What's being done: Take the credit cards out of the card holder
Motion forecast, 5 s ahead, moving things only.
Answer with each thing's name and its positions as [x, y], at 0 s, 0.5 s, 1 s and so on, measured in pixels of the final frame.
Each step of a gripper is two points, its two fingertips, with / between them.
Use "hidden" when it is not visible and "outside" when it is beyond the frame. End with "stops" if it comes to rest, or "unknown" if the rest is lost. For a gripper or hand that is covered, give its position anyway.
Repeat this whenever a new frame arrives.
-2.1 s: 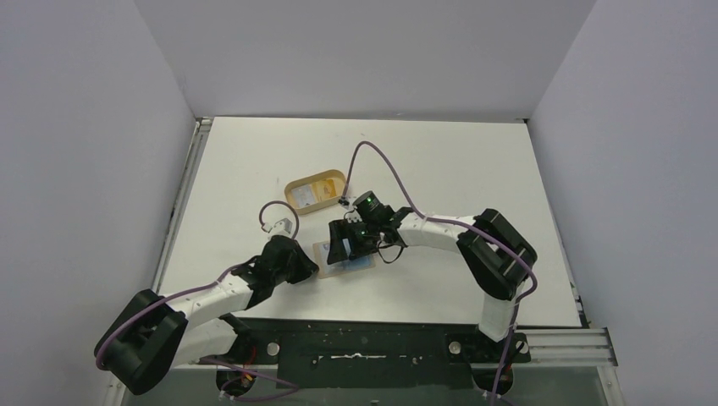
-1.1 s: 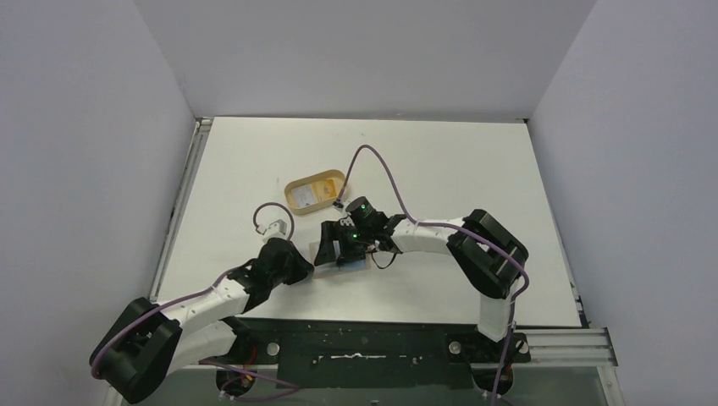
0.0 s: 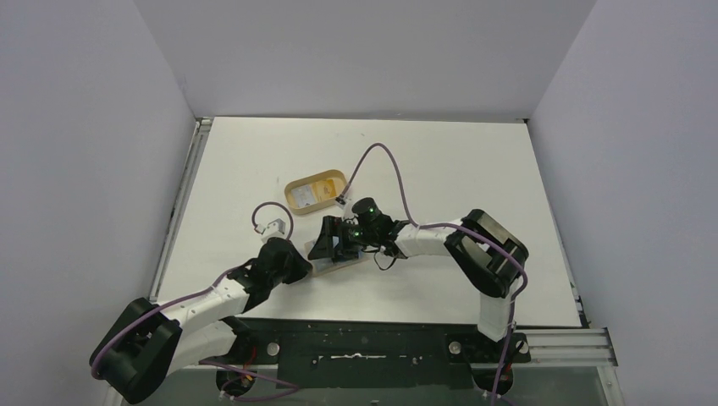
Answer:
robot's right gripper: [309, 257]/[326, 258] [304, 258]/[321, 260] [314, 253]/[329, 256] [326, 250]/[340, 254] [341, 257]/[346, 258] [336, 253]/[347, 256] [327, 254]/[339, 257] [328, 257]/[332, 258] [327, 256]/[340, 256] [318, 260]/[333, 259] [313, 258]/[324, 261]

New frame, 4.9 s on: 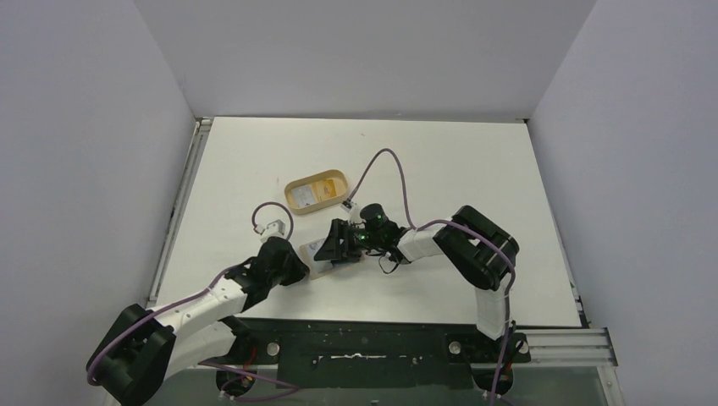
pale grey credit card: [326, 253] [329, 253] [340, 251] [343, 247] [353, 251] [338, 190] [318, 180] [304, 184] [306, 190] stops
robot's left gripper: [306, 268]/[307, 268] [306, 267]/[307, 267] [311, 257]/[312, 256] [310, 251]/[311, 250] [306, 248]/[307, 248] [304, 242]/[305, 242] [304, 227]/[305, 226] [300, 220]/[301, 220] [294, 220]/[312, 213] [297, 205]/[322, 196] [293, 196]/[320, 189]
robot's right gripper: [314, 259]/[326, 260] [314, 262]/[322, 263] [326, 262]/[328, 263] [336, 256]/[338, 257] [351, 260]/[352, 260] [341, 206]/[342, 206] [318, 198]/[319, 198] [304, 194]/[305, 194] [304, 202]/[307, 202] [307, 184]/[326, 184] [339, 231]/[365, 221]

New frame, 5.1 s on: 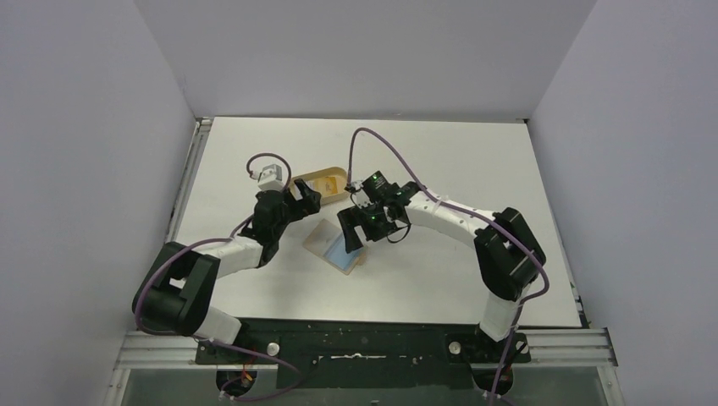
robot's left gripper: [292, 201]/[318, 193] [261, 202]/[288, 188] [289, 183]/[314, 172] [321, 185]/[348, 181] [333, 180]/[361, 182] [335, 178]/[364, 181] [335, 178]/[363, 181] [334, 179]/[362, 182] [334, 179]/[363, 182] [334, 180]/[363, 183] [328, 176]/[357, 180]
robot's right gripper: [348, 250]/[374, 238] [350, 247]/[376, 235] [355, 254]/[381, 242] [360, 250]/[386, 239] stops

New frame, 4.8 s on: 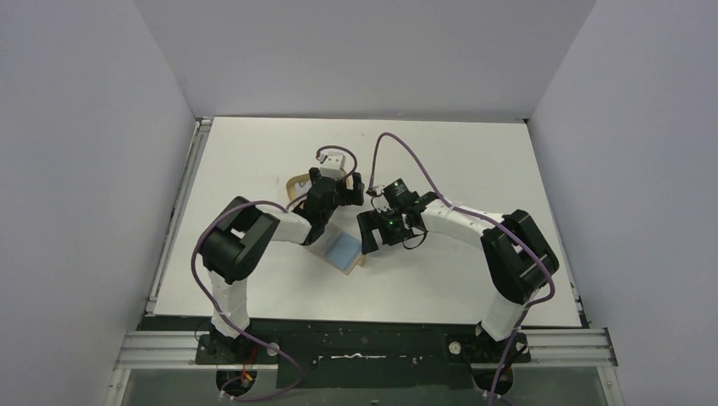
tan card holder with blue sleeves: [334, 247] [334, 247] [334, 247] [334, 247] [340, 247] [343, 247] [347, 248] [353, 249] [353, 248] [342, 243] [336, 243]
robot's left gripper: [334, 180]/[362, 184] [318, 162]/[350, 166] [285, 176]/[319, 176] [275, 222]/[306, 220] [298, 237]/[324, 235] [312, 235]/[334, 230] [320, 239]/[335, 232] [332, 242]/[335, 238] [336, 238]/[337, 236] [324, 236]/[325, 236] [309, 249]/[310, 248]
robot's right gripper: [364, 252]/[390, 243] [363, 251]/[390, 241] [355, 258]/[378, 248] [351, 264]/[358, 261] [364, 260]/[365, 259] [364, 262]/[365, 261] [366, 263]/[367, 263] [367, 263]/[368, 262] [367, 263]/[368, 262] [366, 254]/[381, 245] [330, 203]/[347, 198]

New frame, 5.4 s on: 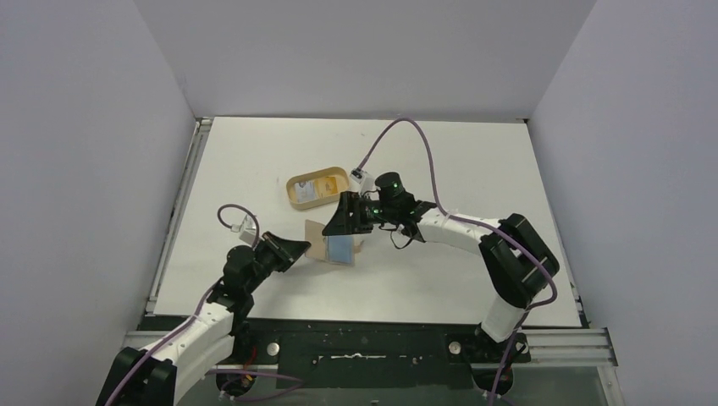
tan card holder with blue sleeves: [331, 243] [328, 238] [325, 233] [323, 230] [320, 229] [325, 235] [325, 240] stops
robot's left gripper: [308, 242]/[308, 242] [306, 234]/[307, 233] [307, 232]/[307, 231] [306, 227]/[306, 227] [301, 230]/[302, 230] [302, 240]/[302, 239] [301, 245]/[302, 244] [304, 249]/[304, 249] [308, 253]/[309, 252] stops
robot's right gripper: [324, 232]/[338, 231] [320, 234]/[332, 236] [313, 233]/[321, 235] [312, 228]/[315, 234] [312, 229]/[313, 234] [310, 233]/[312, 239] [310, 243]/[314, 246] [310, 242]/[314, 244] [309, 238]/[313, 240] [311, 237]/[313, 238] [318, 234]/[319, 235]

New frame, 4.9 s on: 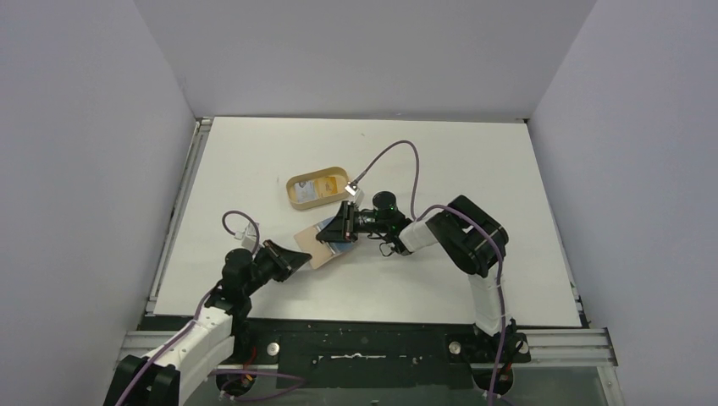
robot's right gripper: [317, 236]/[318, 236] [317, 233]/[319, 235] [319, 241]/[320, 242] [318, 245]/[320, 247] [317, 250]/[319, 252] [317, 246]/[319, 248] [320, 242]/[321, 244] [319, 242]/[320, 244] stops

